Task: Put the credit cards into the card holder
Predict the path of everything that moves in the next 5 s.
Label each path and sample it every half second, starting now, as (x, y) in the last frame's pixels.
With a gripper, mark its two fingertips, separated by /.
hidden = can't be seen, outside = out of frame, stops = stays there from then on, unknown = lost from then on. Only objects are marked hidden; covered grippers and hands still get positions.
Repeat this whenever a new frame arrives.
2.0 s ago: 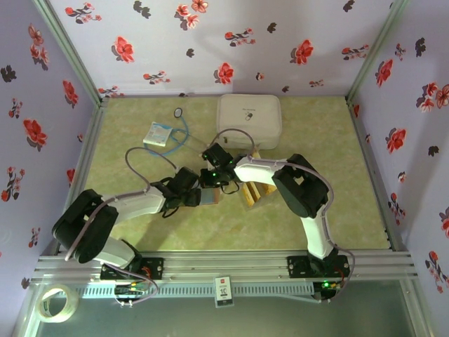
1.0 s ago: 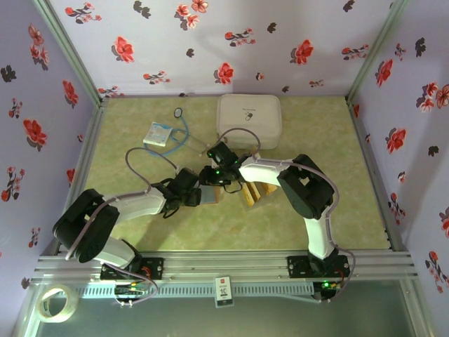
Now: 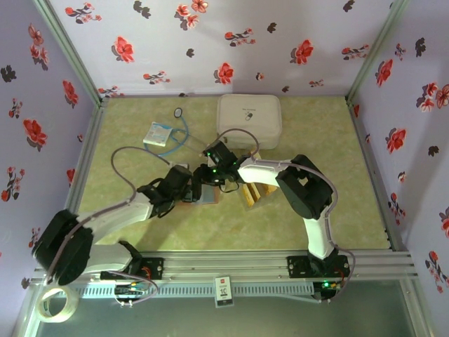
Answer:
clear stand with gold cards: (253, 178) (253, 178) (253, 178) (253, 178) (253, 178) (253, 178) (253, 177) (253, 175) (256, 171) (259, 167) (262, 165)
robot's left gripper: (177, 186)/(196, 187) (162, 178)/(185, 176) (156, 180)/(180, 175) (156, 181)/(180, 176) (155, 188)/(180, 183) (158, 190)/(183, 185) stops
robot's right gripper: (195, 180)/(201, 181) (184, 181)/(191, 183) (178, 186)/(185, 188) (184, 179)/(192, 180) (213, 169)/(221, 168) (233, 176)/(239, 175) (233, 204)/(238, 202) (230, 201)/(234, 199) (239, 189)/(242, 188) (248, 183)/(251, 182) (234, 168)/(240, 166)

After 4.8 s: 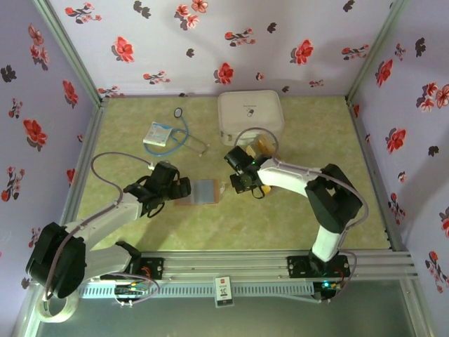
gold credit card: hidden hidden (248, 164) (248, 164) (248, 164) (247, 163) (243, 158) (229, 162) (208, 174) (199, 182) (200, 184)
robot's right gripper: (241, 185)/(244, 184) (237, 160)/(243, 158) (238, 161)/(244, 158) (242, 163)/(245, 160) (244, 163)/(246, 162) (244, 163)/(244, 163) (241, 156)/(241, 156) (229, 153)/(229, 153) (213, 172)/(213, 172) (202, 182)/(202, 182) (202, 183)/(202, 183)

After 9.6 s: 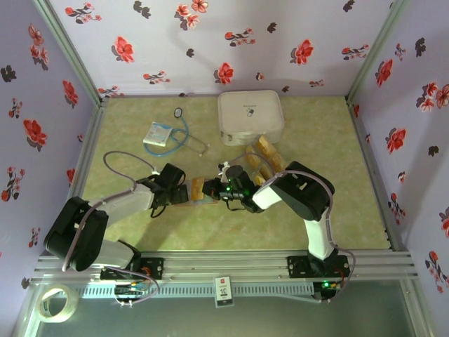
brown card holder with clear sleeves: (195, 192) (195, 192) (195, 192) (195, 192) (195, 192) (195, 192) (194, 192) (194, 192) (194, 192) (201, 192) (206, 193)
gold credit card: (198, 189) (198, 189) (198, 190) (198, 190) (198, 190) (198, 190) (196, 191) (196, 191) (196, 191) (203, 191) (208, 191)
robot's left gripper: (157, 198)/(181, 194) (156, 198)/(181, 194) (156, 198)/(181, 194) (156, 198)/(181, 194) (156, 198)/(181, 194) (156, 198)/(181, 194) (156, 198)/(180, 194) (156, 198)/(180, 193) (150, 196)/(174, 188) stops
robot's right gripper: (201, 189)/(201, 189) (202, 190)/(202, 190) (201, 190)/(201, 190) (201, 191)/(201, 191) (201, 191)/(201, 191) (201, 191)/(201, 191) (200, 191)/(200, 191) (198, 191)/(199, 192) (194, 188)/(201, 191) (195, 189)/(206, 191) (198, 191)/(213, 190)

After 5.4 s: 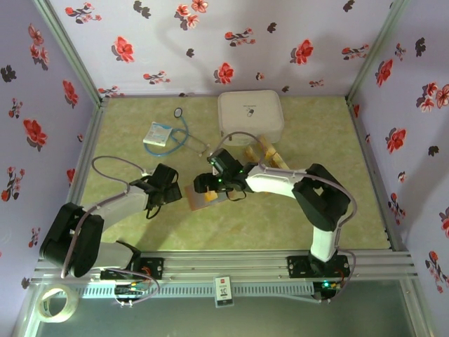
robot's left gripper: (149, 199)/(173, 192) (151, 200)/(175, 192) (160, 201)/(184, 194) (161, 202)/(185, 196) (159, 197)/(184, 192) (159, 187)/(183, 183) (173, 183)/(198, 179) (178, 188)/(201, 186) (177, 191)/(201, 189) stops
robot's right gripper: (198, 187)/(214, 186) (207, 178)/(219, 177) (211, 179)/(219, 178) (211, 185)/(219, 185) (211, 187)/(219, 187) (212, 187)/(220, 188) (217, 181)/(224, 182) (215, 181)/(222, 183) (214, 181)/(220, 183) (215, 182)/(221, 184) (215, 185)/(221, 187)

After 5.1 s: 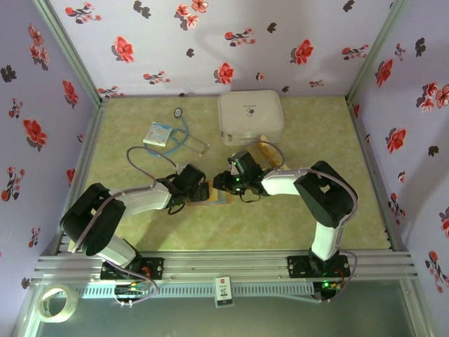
robot's left gripper: (180, 192)/(203, 190) (180, 192)/(203, 190) (180, 192)/(203, 190) (166, 195)/(190, 191) (164, 198)/(188, 193) (164, 198)/(187, 192) (162, 198)/(186, 193) (149, 202)/(172, 193) stops
robot's right gripper: (214, 185)/(221, 187) (214, 187)/(218, 188) (213, 187)/(213, 187) (213, 187)/(213, 187) (214, 189)/(215, 189) (214, 188)/(214, 188) (210, 187)/(214, 189) (206, 185)/(214, 188) (203, 188)/(214, 190) (200, 190)/(212, 191) (204, 189)/(218, 189)

